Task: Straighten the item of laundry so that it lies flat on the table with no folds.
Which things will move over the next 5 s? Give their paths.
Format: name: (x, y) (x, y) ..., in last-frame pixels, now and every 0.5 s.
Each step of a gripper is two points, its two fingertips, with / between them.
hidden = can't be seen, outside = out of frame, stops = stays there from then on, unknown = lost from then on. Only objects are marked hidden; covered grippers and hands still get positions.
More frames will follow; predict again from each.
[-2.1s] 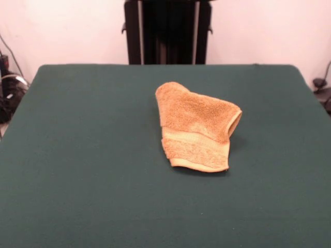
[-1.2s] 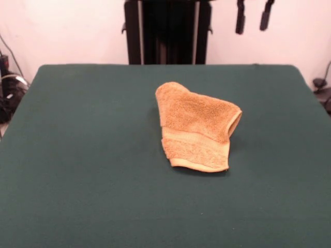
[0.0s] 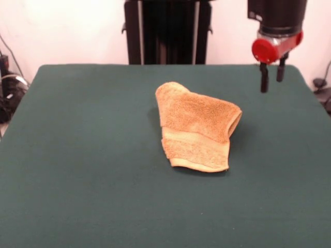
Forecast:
robot gripper: (264, 91)/(279, 80) (281, 111)/(293, 97) (302, 118)/(309, 103) (319, 122)/(322, 106) outside outside outside outside outside outside outside

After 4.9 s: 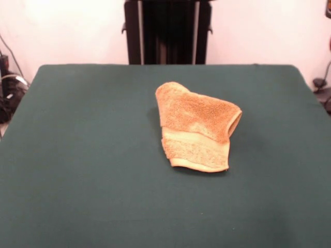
robot gripper: outside outside outside (318, 84)/(329, 92) (297, 73)/(316, 84) (284, 65)/(298, 75) (274, 56)/(284, 65) (266, 49)/(275, 58) (259, 43)/(266, 52) (258, 43)/(263, 52) (260, 50)/(266, 59)

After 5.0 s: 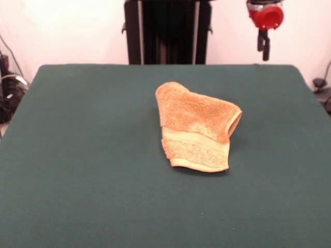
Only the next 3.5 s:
robot gripper: (260, 50)/(266, 59) (266, 60)/(272, 72) (287, 74)/(295, 87) (307, 86)/(316, 100) (311, 89)/(321, 104) (314, 83)/(323, 98) (311, 63)/(320, 74) (317, 53)/(321, 62)

